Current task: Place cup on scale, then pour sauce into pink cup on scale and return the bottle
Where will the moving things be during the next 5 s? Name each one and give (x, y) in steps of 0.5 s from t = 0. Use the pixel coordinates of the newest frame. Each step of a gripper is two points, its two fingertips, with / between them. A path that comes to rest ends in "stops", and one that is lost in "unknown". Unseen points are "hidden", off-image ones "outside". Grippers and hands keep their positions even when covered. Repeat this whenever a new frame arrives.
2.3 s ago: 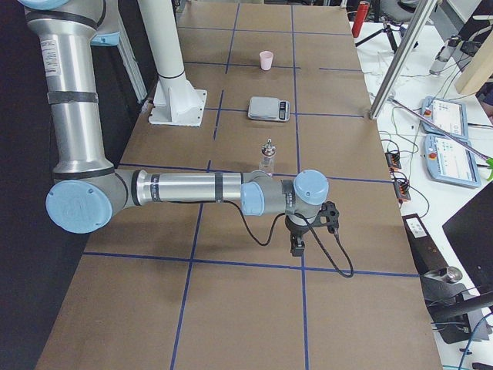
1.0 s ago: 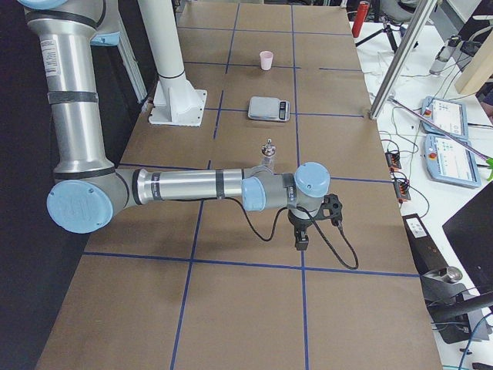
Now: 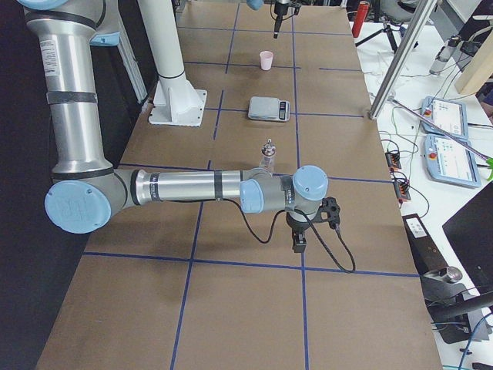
pink cup: (266, 60) (266, 60) (266, 60) (267, 61) (270, 63) (273, 66) (274, 72) (270, 85) (266, 94) stops
robot's left gripper: (276, 36)/(275, 42) (273, 44)/(271, 51) (271, 48)/(268, 55) (268, 52)/(265, 58) (267, 57)/(266, 58) (276, 57)/(276, 57) (274, 70)/(274, 70) (268, 85)/(268, 85) (266, 90)/(266, 90) stops

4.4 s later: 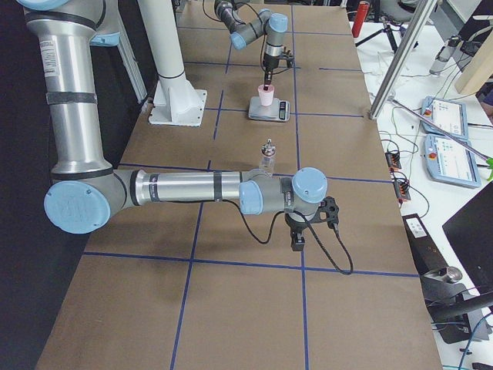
robot's left gripper: (266, 91)/(266, 91) (266, 92)/(266, 92) (266, 91)/(266, 94) (270, 78)/(270, 81) (270, 71)/(270, 74) (270, 70)/(270, 74) stops
robot's right gripper: (291, 219)/(294, 245) (291, 220)/(294, 245) (292, 219)/(296, 245) (293, 216)/(298, 242) (286, 178)/(287, 201) (271, 145)/(271, 166) (262, 129)/(263, 148) (258, 139)/(259, 155) (255, 148)/(255, 164) (259, 153)/(258, 168) (265, 157)/(264, 172)

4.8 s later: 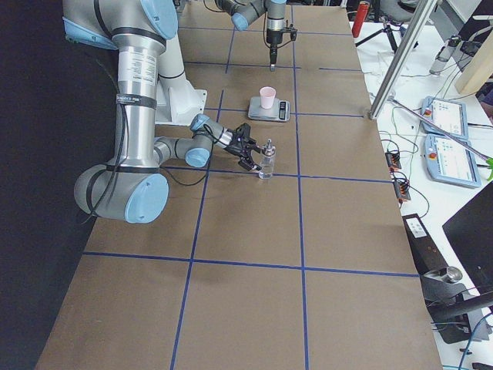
clear glass sauce bottle: (267, 161) (267, 161) (267, 161) (267, 161) (267, 160) (269, 158) (273, 142) (275, 120) (272, 110) stops
robot's left gripper: (273, 68)/(273, 72) (273, 68)/(273, 72) (273, 68)/(273, 71) (273, 68)/(273, 71) (273, 68)/(273, 72) (273, 68)/(273, 72) (275, 63)/(275, 67) (283, 43)/(282, 46) (289, 30)/(287, 34) (290, 24)/(288, 29) (290, 24)/(287, 28)
robot's right gripper: (263, 154)/(261, 169) (267, 157)/(265, 172) (269, 156)/(267, 171) (269, 157)/(268, 171) (271, 161)/(270, 171) (275, 153)/(274, 163) (277, 140)/(278, 150) (278, 119)/(279, 127) (274, 115)/(276, 118) (272, 112)/(275, 112) (273, 109)/(277, 105)

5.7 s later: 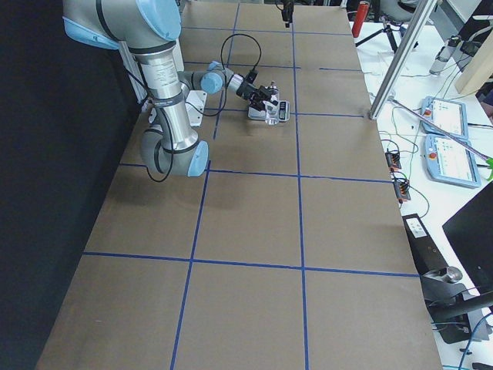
clear glass sauce bottle: (272, 105) (274, 106) (276, 105) (277, 104) (278, 103) (278, 102) (277, 100) (274, 96) (270, 94) (270, 111) (270, 127)
robot's right gripper: (273, 113)/(278, 106) (275, 114)/(280, 105) (276, 113)/(280, 103) (277, 110)/(282, 99) (279, 108)/(283, 96) (280, 106)/(284, 93) (278, 106)/(282, 96) (274, 105)/(276, 100) (272, 100)/(274, 100) (272, 118)/(273, 123) (274, 134)/(274, 143)

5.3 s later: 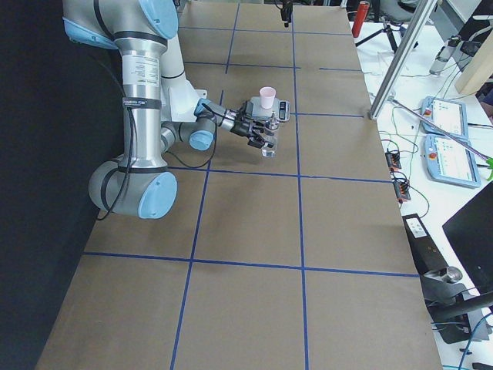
clear glass sauce bottle: (270, 136) (270, 144) (269, 151) (269, 156) stops
robot's right gripper: (274, 138)/(272, 149) (273, 146)/(271, 157) (273, 153)/(271, 164) (273, 153)/(270, 167) (272, 152)/(269, 167) (265, 150)/(263, 165) (254, 155)/(253, 169) (244, 171)/(243, 187) (242, 180)/(241, 198) (254, 192)/(254, 211) (284, 206)/(288, 227)

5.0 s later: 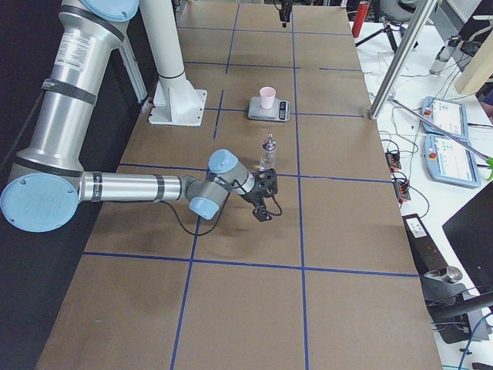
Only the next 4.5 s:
robot's left gripper: (291, 20)/(288, 25) (301, 6)/(298, 11) outside outside outside outside stops
robot's right gripper: (286, 207)/(291, 228) (298, 214)/(309, 238) (294, 214)/(304, 240) (292, 228)/(301, 254) (295, 229)/(303, 255) (297, 227)/(305, 253) (294, 231)/(302, 257) stops

